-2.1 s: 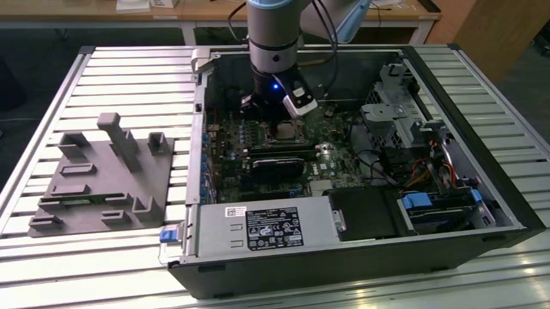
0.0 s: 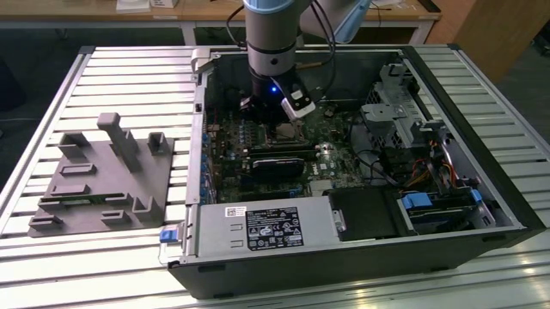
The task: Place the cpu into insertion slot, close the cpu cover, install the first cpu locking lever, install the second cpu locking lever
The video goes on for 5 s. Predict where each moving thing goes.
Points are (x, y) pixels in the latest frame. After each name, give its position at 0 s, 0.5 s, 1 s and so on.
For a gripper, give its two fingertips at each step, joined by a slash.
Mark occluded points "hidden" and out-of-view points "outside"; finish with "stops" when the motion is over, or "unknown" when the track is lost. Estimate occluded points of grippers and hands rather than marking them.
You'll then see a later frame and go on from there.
gripper: (273, 138)/(273, 138) (273, 136)/(273, 136) (274, 133)/(273, 133) (279, 133)/(278, 133) (286, 132)/(285, 132) (286, 132)/(286, 132) (287, 129)/(287, 129) stops

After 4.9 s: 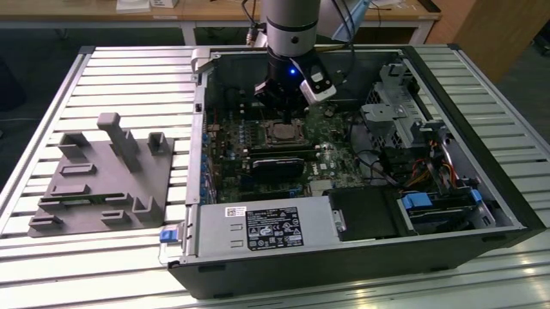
gripper: (287, 127)/(287, 127) (287, 125)/(287, 125) (288, 123)/(287, 123) (288, 123)/(287, 123) (281, 123)/(281, 124) (274, 124)/(274, 124) (267, 125)/(267, 125) (262, 125)/(261, 125) (257, 121)/(257, 121) (255, 115)/(255, 115) (255, 110)/(254, 111)

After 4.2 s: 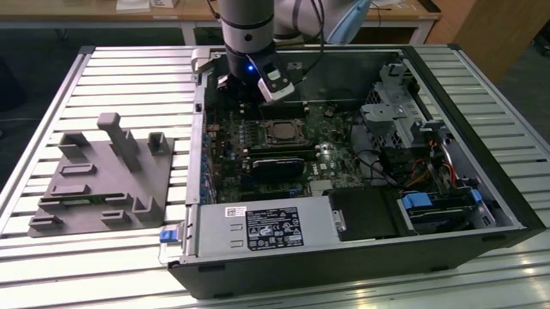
metal cpu locking lever: (261, 112) (262, 112) (263, 111) (263, 111) (264, 110) (272, 112) (279, 114) stops
gripper: (256, 118)/(256, 118) (255, 112)/(254, 112) (254, 109)/(254, 109) (255, 108)/(254, 108) (260, 108)/(260, 108) (268, 108)/(268, 108) (270, 107)/(270, 107) (272, 107)/(272, 107) (276, 108)/(276, 108) (277, 110)/(277, 110) (278, 112)/(278, 112)

